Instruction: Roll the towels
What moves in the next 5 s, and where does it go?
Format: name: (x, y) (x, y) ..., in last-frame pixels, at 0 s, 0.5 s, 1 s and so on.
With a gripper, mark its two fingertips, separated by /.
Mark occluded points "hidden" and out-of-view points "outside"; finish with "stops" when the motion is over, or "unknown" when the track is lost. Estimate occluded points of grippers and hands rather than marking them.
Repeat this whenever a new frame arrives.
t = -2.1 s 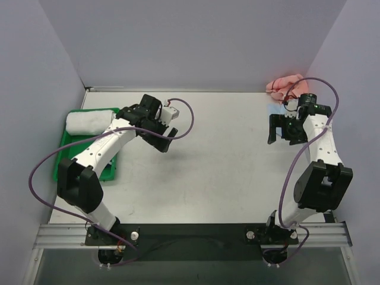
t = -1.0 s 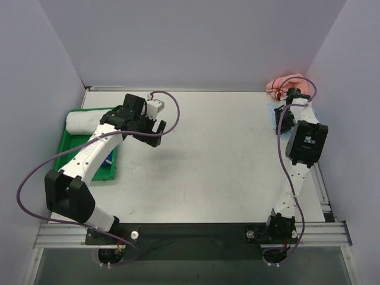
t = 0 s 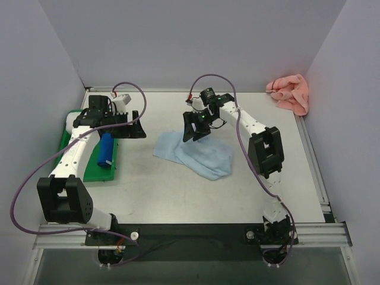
light blue towel: (196, 154) (192, 152) (193, 153) (204, 152) (246, 157) (249, 159) (249, 159) (248, 159) (240, 158) (208, 154) (201, 167)
robot's left gripper: (131, 135)/(146, 135) (143, 146)/(153, 147) (153, 147)/(155, 147) (148, 150)/(148, 150) (135, 155)/(135, 155) (180, 141)/(192, 147) (207, 137)/(218, 141) (219, 144)/(223, 145) (207, 147)/(207, 147) (153, 142)/(153, 142) (131, 170)/(131, 170)
robot's right gripper: (185, 140)/(194, 139) (197, 150)/(208, 146) (198, 156)/(202, 154) (223, 142)/(224, 142) (266, 159)/(268, 159) (252, 154)/(262, 151) (244, 152)/(254, 150) (241, 159)/(248, 158) (248, 150)/(250, 149) (275, 160)/(277, 160) (276, 185)/(277, 184)

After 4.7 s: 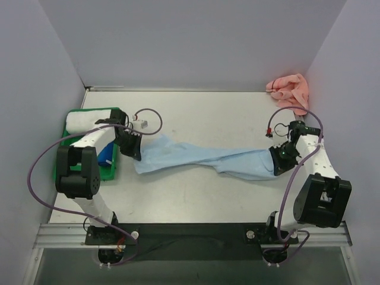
light blue towel: (205, 159) (198, 174) (197, 178) (197, 177) (199, 176) (201, 176) (202, 175) (210, 165) (215, 158) (215, 161) (212, 164)
robot's left gripper: (140, 159)/(140, 159) (125, 165)/(130, 166) (127, 158)/(134, 160) (126, 158)/(133, 161) (125, 163)/(132, 167) (131, 186)/(132, 193) (129, 188)/(130, 197) (132, 188)/(132, 188) (131, 134)/(131, 134) (118, 137)/(118, 137) (125, 127)/(125, 127)
robot's right gripper: (276, 175)/(277, 174) (275, 185)/(285, 180) (257, 165)/(263, 163) (245, 170)/(253, 168) (256, 162)/(258, 162) (268, 157)/(269, 157) (267, 156)/(268, 156) (270, 153)/(271, 153) (293, 125)/(294, 125) (312, 133)/(314, 133) (299, 124)/(301, 125)

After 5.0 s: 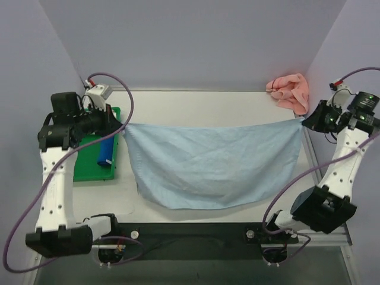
robot's left gripper: (124, 126)/(124, 126) (144, 133)/(144, 133) (135, 118)/(144, 118) (139, 148)/(143, 150) (129, 184)/(132, 186) (128, 186)/(130, 187) (130, 163)/(139, 171) (137, 123)/(147, 128) (137, 124)/(147, 129) (135, 126)/(146, 130) (138, 128)/(145, 131)
robot's right gripper: (303, 123)/(305, 124) (274, 131)/(275, 131) (272, 123)/(282, 126) (272, 159)/(278, 160) (272, 181)/(276, 181) (281, 184)/(285, 182) (272, 161)/(288, 154) (274, 128)/(284, 127) (271, 129)/(279, 128) (272, 128)/(273, 128) (272, 128)/(273, 128)

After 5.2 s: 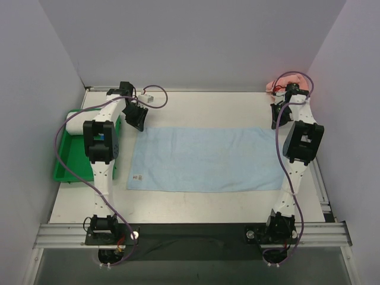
light blue towel: (207, 160) (206, 158) (205, 155) (205, 155) (205, 156) (209, 144) (207, 147) (207, 154) (208, 157) (210, 152) (210, 154)
robot's left gripper: (140, 129)/(143, 131) (140, 123)/(140, 123) (140, 122)/(140, 122) (140, 122)/(140, 122) (140, 121)/(140, 121) (137, 114)/(137, 114) (128, 119)/(128, 119) (127, 154)/(127, 154) (130, 156)/(130, 156) (134, 135)/(134, 135) (133, 153)/(133, 153)
robot's right gripper: (272, 128)/(273, 128) (275, 120)/(276, 120) (270, 130)/(280, 130) (270, 131)/(278, 131) (271, 132)/(273, 132) (282, 113)/(283, 114) (285, 118)/(286, 119) (282, 145)/(284, 145) (281, 152)/(283, 152) (282, 146)/(284, 146) (287, 143)/(289, 143)

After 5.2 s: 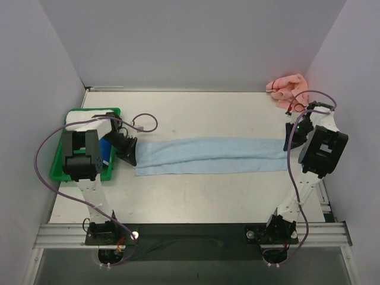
robot's left gripper: (135, 164)/(135, 164) (135, 149)/(135, 149) (137, 156)/(137, 156) (140, 167)/(140, 167) (136, 161)/(136, 161) (136, 161)/(136, 161) (133, 154)/(135, 154) (136, 156)/(141, 158) stops
robot's right gripper: (285, 150)/(286, 150) (284, 151)/(286, 151) (284, 149)/(285, 149) (284, 148)/(286, 148) (288, 143)/(290, 143) (281, 154)/(290, 154) (258, 146)/(265, 141) (226, 161)/(230, 155) (225, 161)/(228, 156) (225, 161)/(228, 156) (225, 156)/(227, 154)

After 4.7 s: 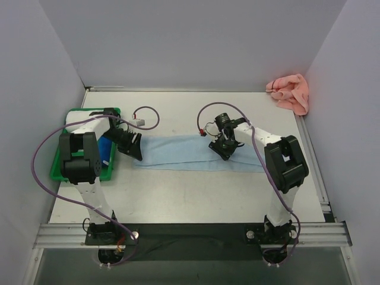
robot's left gripper: (137, 157)/(142, 159) (136, 157)/(142, 159) (136, 159)/(140, 164) (141, 160)/(142, 165) (139, 163)/(139, 163) (137, 154)/(137, 154) (136, 165)/(136, 165) (134, 156)/(134, 156) (133, 168)/(133, 168) (134, 167)/(134, 167) (132, 153)/(132, 153)
robot's right gripper: (225, 159)/(228, 154) (226, 157)/(227, 156) (225, 157)/(226, 155) (224, 157)/(225, 155) (225, 156)/(226, 155) (225, 157)/(226, 156) (223, 170)/(224, 169) (223, 162)/(224, 161) (221, 174)/(222, 173) (221, 170)/(222, 169) (220, 161)/(221, 160)

